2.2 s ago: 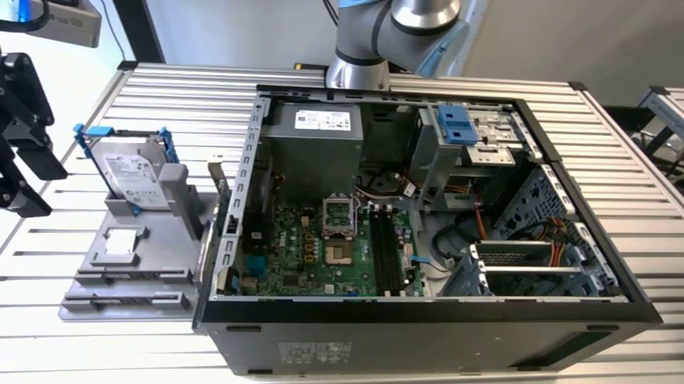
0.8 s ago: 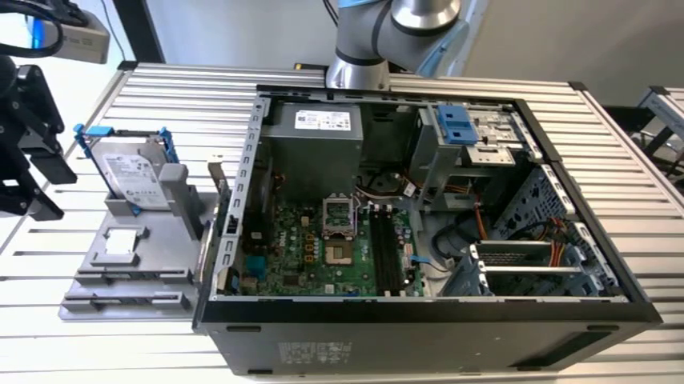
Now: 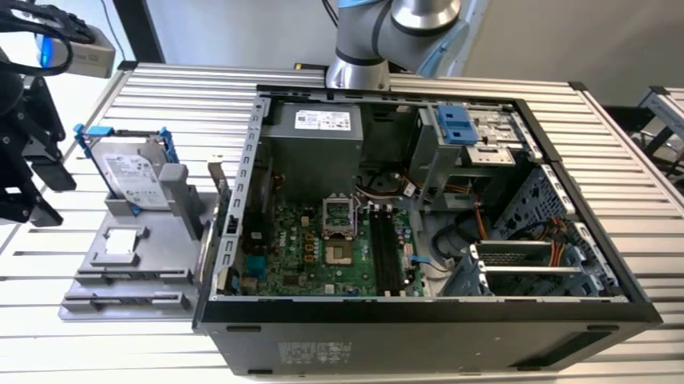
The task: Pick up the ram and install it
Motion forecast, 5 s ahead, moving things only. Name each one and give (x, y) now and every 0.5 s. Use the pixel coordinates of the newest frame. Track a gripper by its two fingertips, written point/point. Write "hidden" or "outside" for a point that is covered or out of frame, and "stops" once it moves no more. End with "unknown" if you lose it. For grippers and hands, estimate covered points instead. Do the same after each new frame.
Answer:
gripper: (67, 161)/(38, 237) (73, 168)/(45, 242) (79, 173)/(49, 247) (82, 176)/(51, 250) (84, 184)/(54, 258) (85, 192)/(56, 267) (89, 198)/(61, 273) (90, 204)/(61, 279) (93, 209)/(65, 282) (96, 214)/(70, 286) (99, 217)/(73, 290)

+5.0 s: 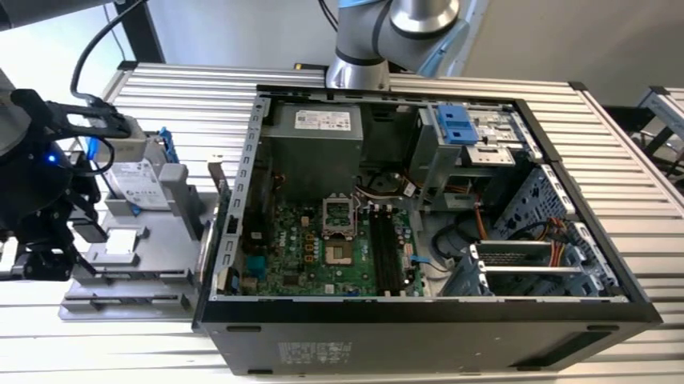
gripper: (99, 217)/(73, 290) (102, 221)/(76, 293) (104, 225)/(79, 296) (107, 229)/(82, 300) (108, 234)/(84, 305) (110, 239)/(86, 310) (112, 243)/(89, 314) (115, 247)/(92, 317) (118, 250)/(95, 320) (120, 253)/(98, 322) (123, 256)/(100, 324)

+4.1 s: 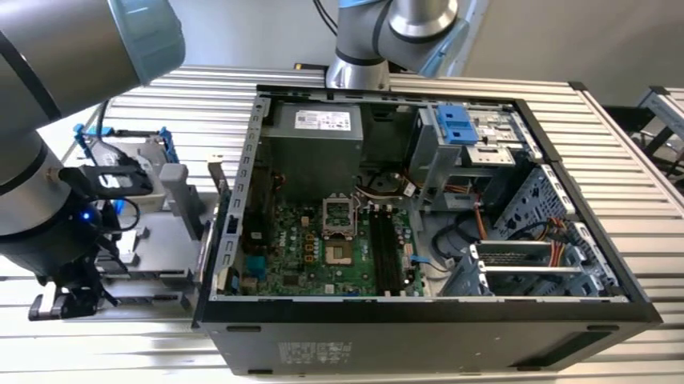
gripper: (118, 251)/(96, 320) (121, 254)/(98, 323) (124, 257)/(100, 325) (126, 259)/(102, 327) (128, 262)/(105, 329) (130, 264)/(107, 331) (130, 265)/(107, 331) (130, 265)/(107, 331) (130, 265)/(107, 331) (123, 300)/(123, 300) (123, 300)/(123, 300)

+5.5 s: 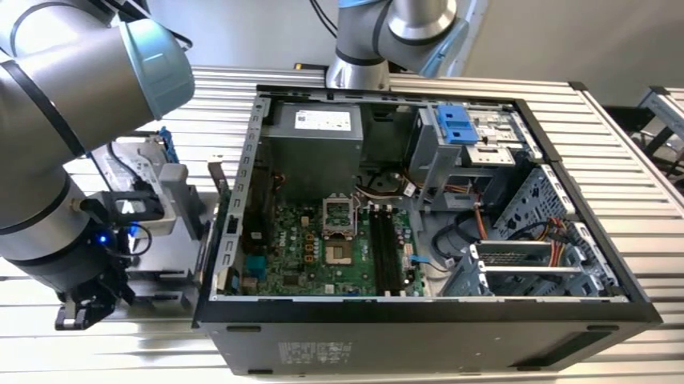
RAM stick: (124, 301) (124, 301) (123, 300) (120, 297) (116, 294) (113, 291) (111, 288) (108, 285) (105, 281) (102, 277) (100, 273)
gripper: (123, 300)/(123, 300) (123, 300)/(123, 300) (123, 300)/(123, 300) (121, 298)/(121, 298) (117, 293)/(117, 293) (114, 290)/(114, 290) (112, 288)/(112, 288) (109, 284)/(109, 284) (106, 281)/(106, 281) (102, 276)/(102, 276) (98, 272)/(98, 272)

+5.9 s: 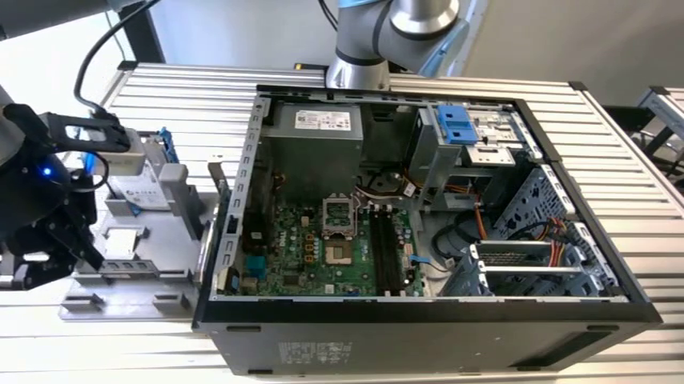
RAM stick: (95, 266) (90, 261) (84, 254) (77, 245) (69, 235) (62, 227) (56, 219) (51, 214) (52, 213) (56, 213) (71, 213)
gripper: (91, 264)/(91, 264) (87, 260)/(87, 260) (81, 253)/(81, 253) (73, 244)/(73, 244) (64, 234)/(64, 234) (55, 224)/(55, 224) (49, 217)/(49, 217) (44, 211)/(44, 211) (44, 210)/(44, 210) (47, 210)/(47, 210) (62, 211)/(62, 211)

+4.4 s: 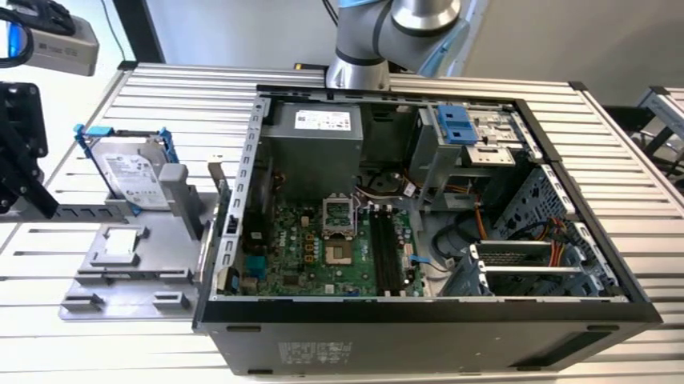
RAM stick: (53, 213) (68, 213) (86, 214) (110, 214) (133, 214) (155, 214) (178, 214) (204, 214) (230, 214) (257, 214) (284, 214)
gripper: (45, 210)/(45, 210) (58, 211)/(58, 211) (79, 211)/(79, 211) (105, 211)/(105, 211) (131, 211)/(131, 211) (157, 211)/(157, 211) (182, 211)/(182, 211) (208, 212)/(208, 212) (233, 212)/(233, 212) (267, 212)/(267, 212) (291, 212)/(291, 212)

